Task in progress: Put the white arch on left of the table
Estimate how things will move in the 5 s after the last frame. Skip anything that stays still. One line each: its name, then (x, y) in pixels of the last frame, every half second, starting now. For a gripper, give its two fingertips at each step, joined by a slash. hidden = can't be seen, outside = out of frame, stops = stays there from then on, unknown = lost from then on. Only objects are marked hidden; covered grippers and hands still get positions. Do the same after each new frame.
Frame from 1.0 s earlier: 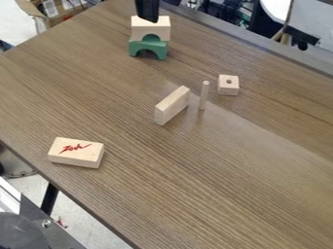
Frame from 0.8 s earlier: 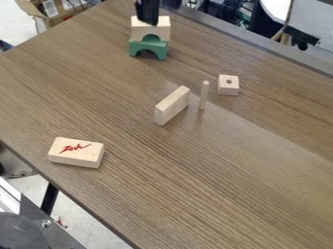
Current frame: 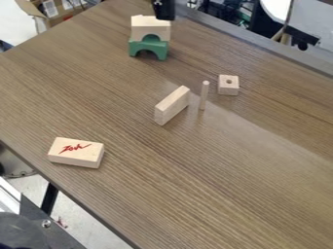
white wooden arch: (150, 28) (150, 28) (149, 27) (145, 24) (142, 22) (140, 20) hidden hidden hidden (86, 0) (85, 8)
green arch: (148, 47) (148, 47) (148, 46) (144, 42) (140, 39) stops
robot gripper: (165, 19)/(169, 4) (162, 25)/(169, 8) (155, 25)/(157, 18) (150, 23)/(153, 15) (146, 21)/(149, 13) (145, 18)/(148, 10) outside outside outside (91, 1)/(94, 0) (90, 9)/(93, 6)

